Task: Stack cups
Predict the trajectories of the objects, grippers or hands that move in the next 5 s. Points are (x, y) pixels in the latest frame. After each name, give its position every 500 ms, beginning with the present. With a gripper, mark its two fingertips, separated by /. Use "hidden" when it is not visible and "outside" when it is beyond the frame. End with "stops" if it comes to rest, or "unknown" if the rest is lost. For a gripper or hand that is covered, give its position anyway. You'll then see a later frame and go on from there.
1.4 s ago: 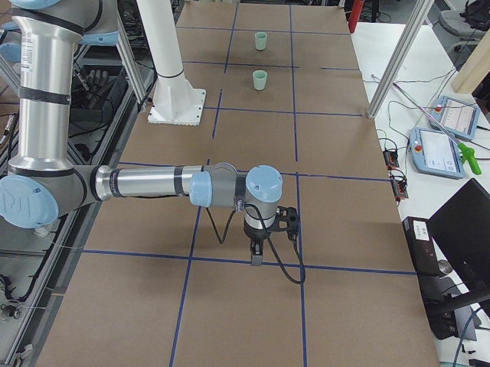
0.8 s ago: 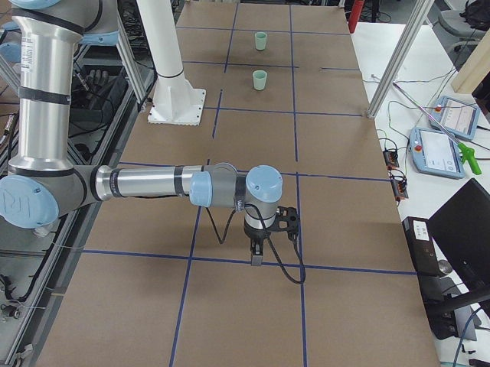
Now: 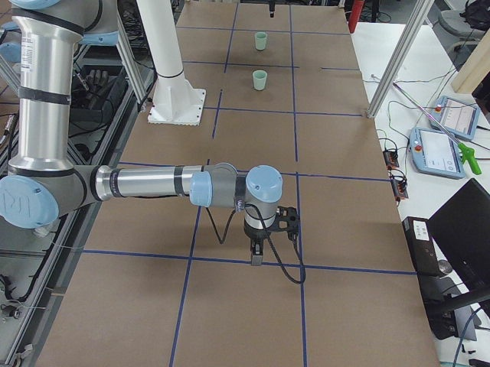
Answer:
pale green cup: (261, 41) (261, 41) (261, 41) (261, 41) (262, 41) (265, 42) (270, 45) (272, 50) (265, 61) (263, 64) (261, 68)
right gripper: (272, 18)/(272, 15) (268, 25)/(268, 22) (264, 33)/(264, 29) (263, 34)/(263, 32) (263, 34)/(263, 32) (266, 35)/(266, 34) (270, 37)/(270, 36) (271, 42)/(271, 40) (264, 52)/(265, 51) (261, 56)/(262, 54) (261, 56)/(261, 54)

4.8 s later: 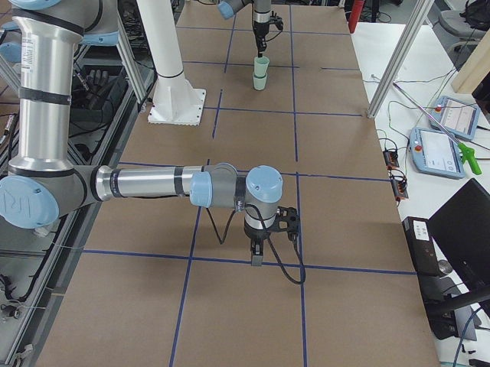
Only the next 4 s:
right gripper: (260, 58)/(260, 57) (263, 53)/(263, 51) (266, 48)/(266, 45) (267, 46)/(267, 42) outside outside outside outside outside

